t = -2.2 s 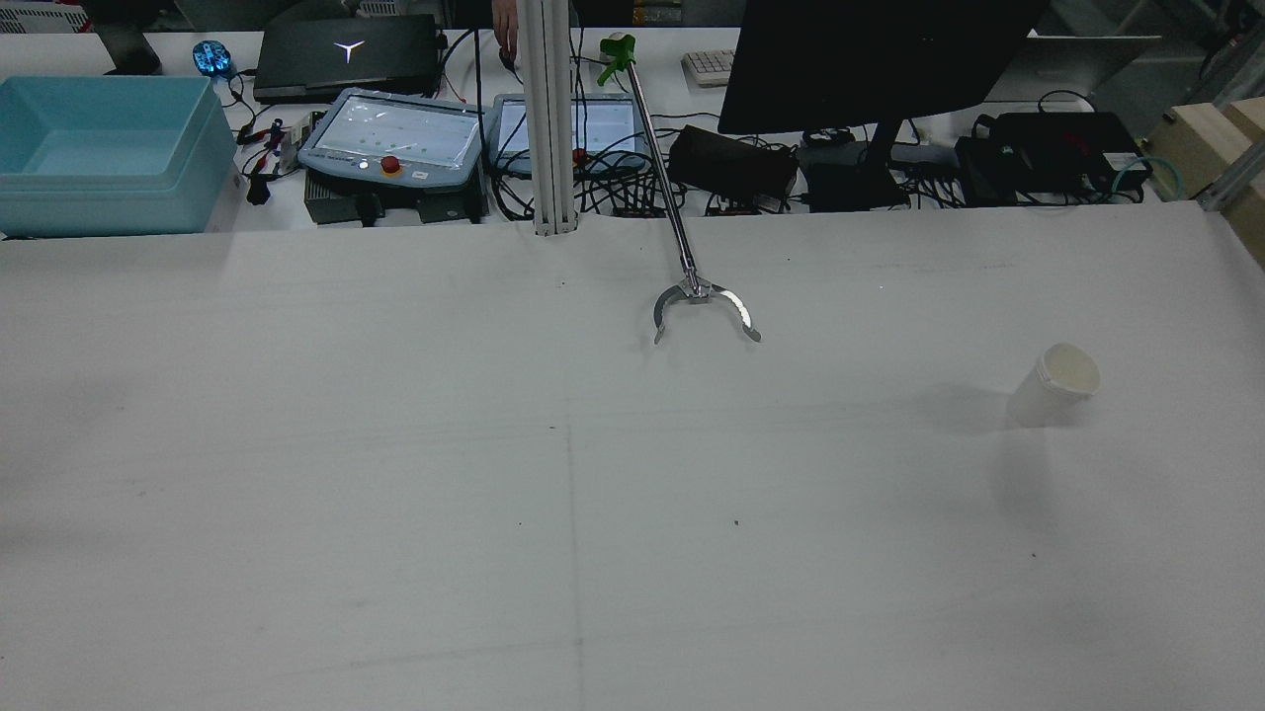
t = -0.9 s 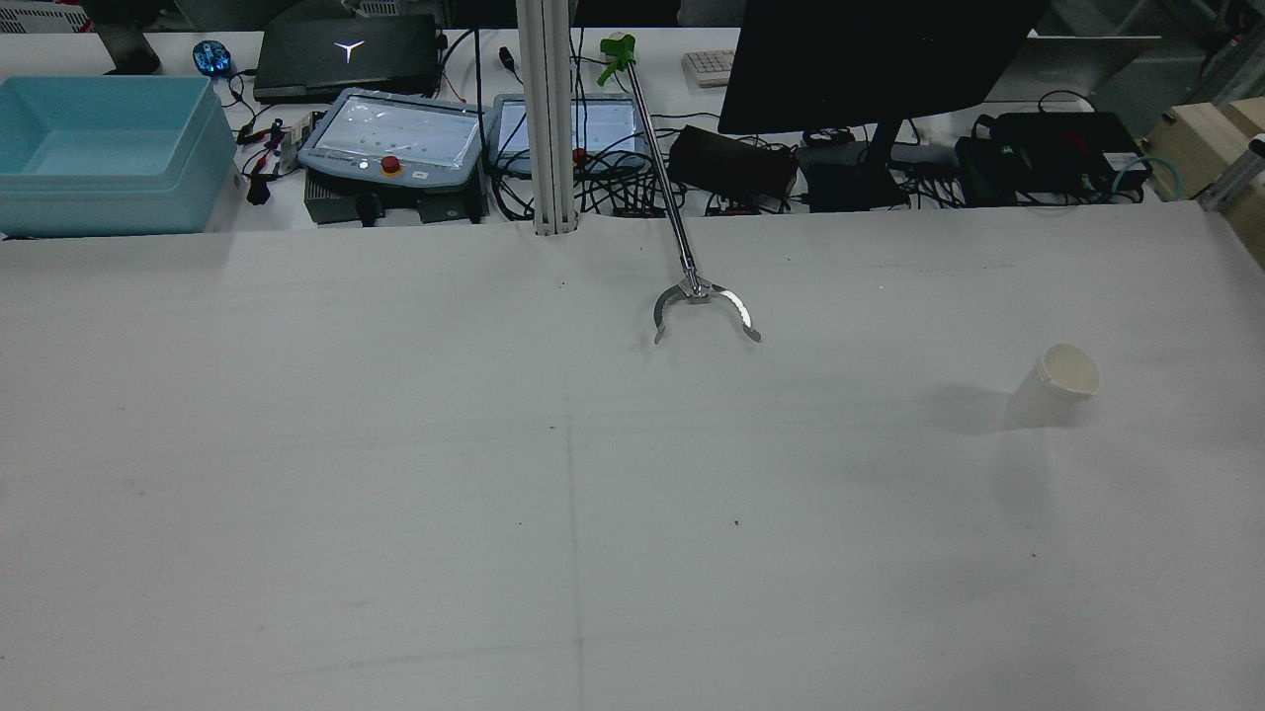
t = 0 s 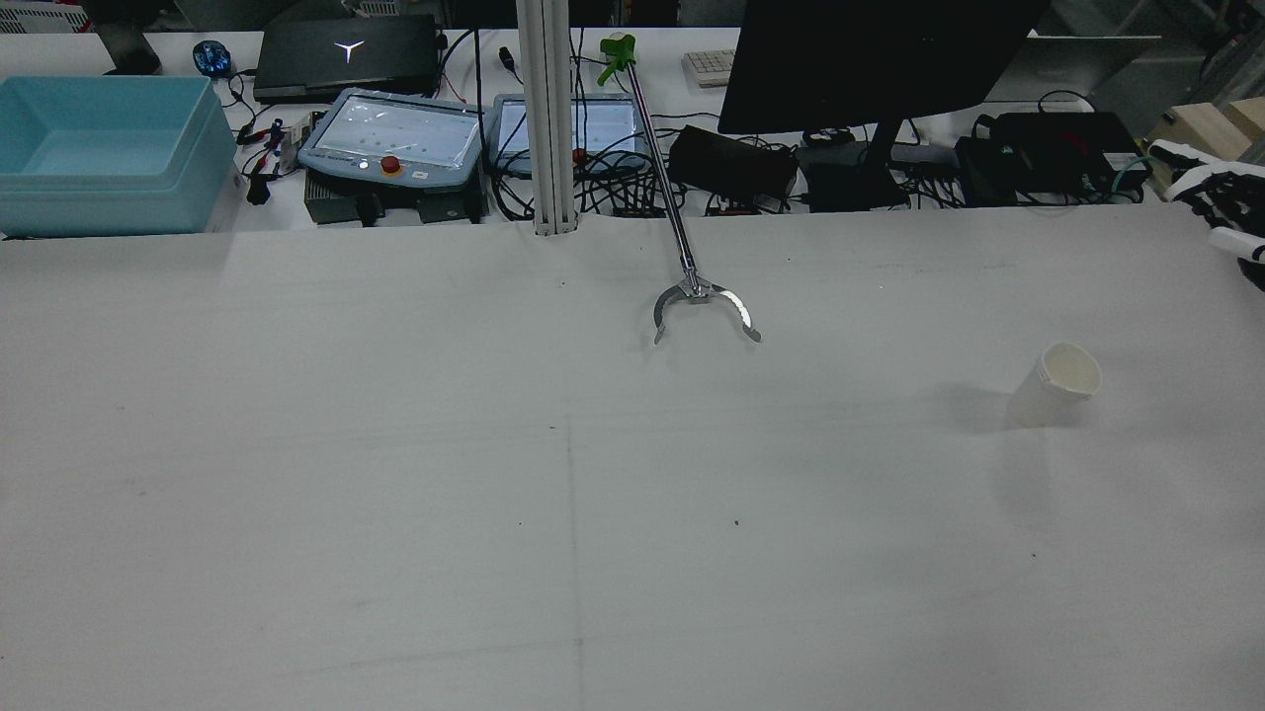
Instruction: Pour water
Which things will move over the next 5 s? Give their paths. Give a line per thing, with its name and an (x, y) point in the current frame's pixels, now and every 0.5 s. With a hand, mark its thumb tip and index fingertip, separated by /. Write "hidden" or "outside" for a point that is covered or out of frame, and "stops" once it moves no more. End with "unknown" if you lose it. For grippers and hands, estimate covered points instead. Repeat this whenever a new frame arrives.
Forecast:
right robot hand: (1212, 237)/(1152, 146) (1194, 245)/(1138, 154) (1187, 250)/(1133, 158) (1180, 254)/(1127, 161) (1176, 257)/(1125, 162) (1175, 259)/(1127, 162) (1173, 260)/(1127, 161) (1172, 261)/(1129, 160) (1174, 262)/(1130, 159) stops

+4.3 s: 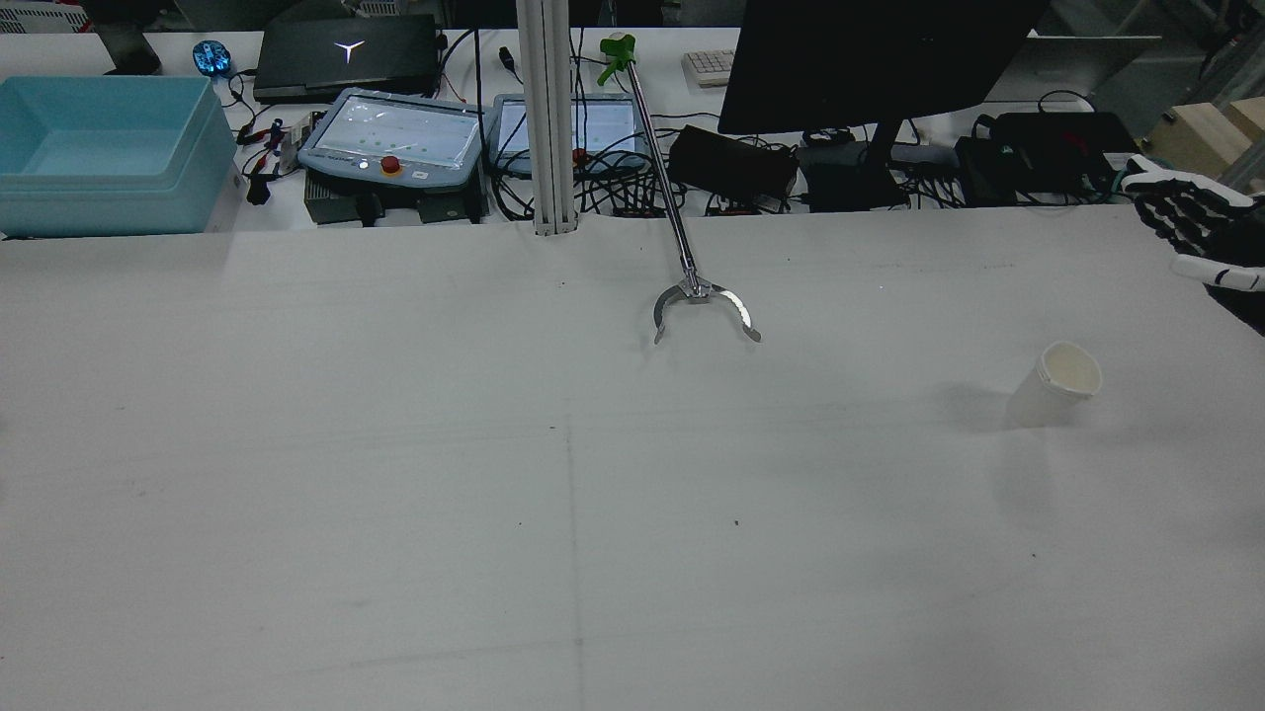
right robot hand: (1176, 263)/(1133, 158) (1178, 261)/(1137, 157) (1181, 260)/(1141, 155) (1196, 268)/(1159, 165) (1238, 313)/(1204, 219) (1237, 370)/(1205, 286) (1161, 402)/(1139, 312) (1116, 414)/(1086, 321) (1103, 415)/(1076, 320) (1100, 413)/(1070, 320) (1084, 414)/(1056, 322)

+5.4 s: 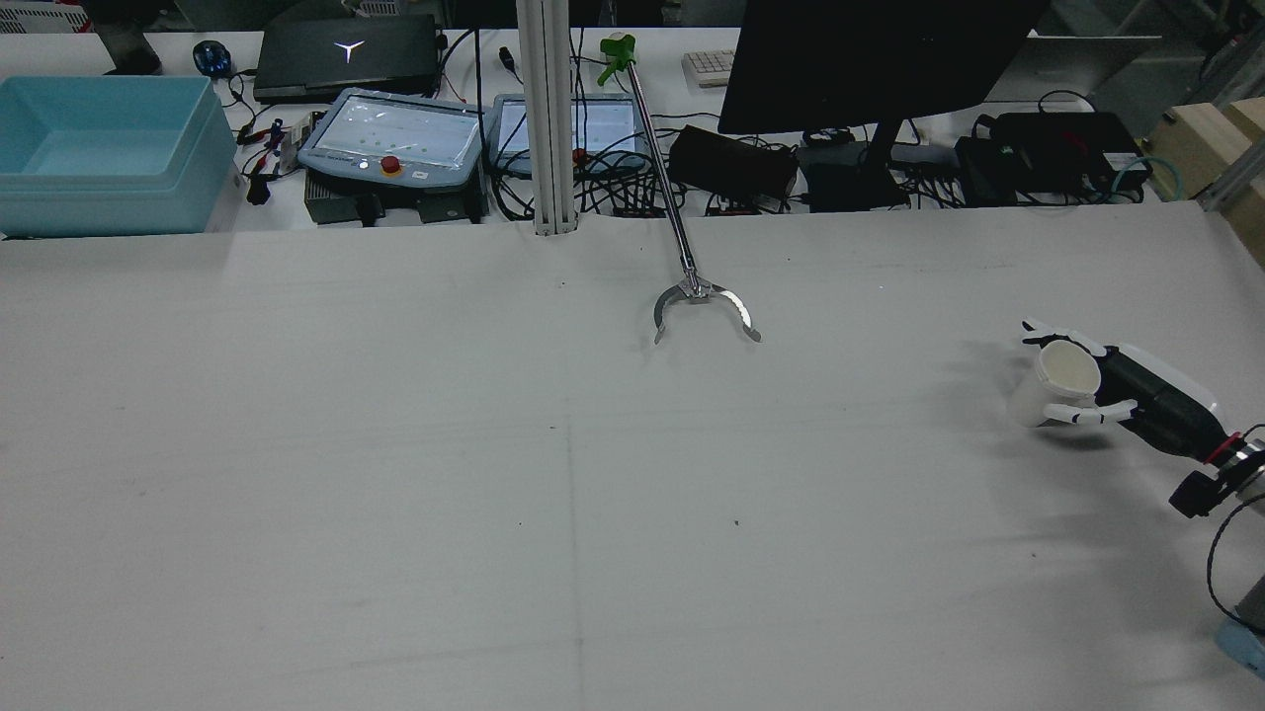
white paper cup: (1053, 383) (1035, 363) (1090, 342) (1211, 212) (1233, 102) (1095, 66) (847, 212) (695, 312) (684, 332) hidden hidden
beige mug: hidden hidden hidden hidden (230, 436) (500, 478) (559, 451) (578, 417) (482, 389) (310, 376) (137, 364)
left robot hand: outside outside outside outside (258, 482)/(281, 427) (514, 530)/(545, 478) (573, 502)/(602, 449) (593, 467)/(619, 415) (501, 435)/(523, 385) (334, 418)/(355, 366) (168, 401)/(187, 347)
right robot hand: (1046, 411)/(1024, 322) (1023, 384)/(988, 336) (1072, 355)/(1043, 286) (1191, 227)/(1170, 162) (1216, 90)/(1197, 35) (1057, 53)/(1034, 18) (809, 224)/(776, 162) (659, 337)/(622, 264) (650, 357)/(617, 288) outside outside

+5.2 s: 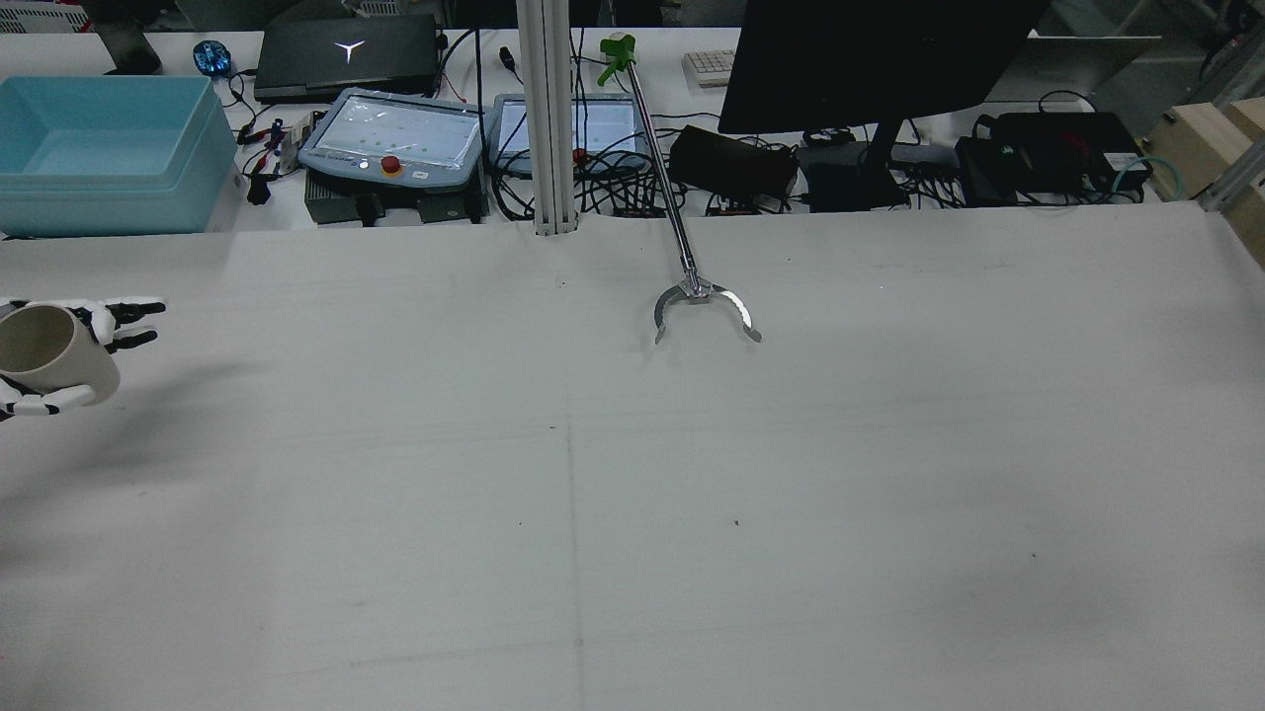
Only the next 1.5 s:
beige mug: (55, 357) (36, 381) (17, 405) (4, 421)
left robot hand: (89, 393)/(107, 338) (59, 411)/(79, 354) (29, 430)/(51, 370) (8, 442)/(32, 381)

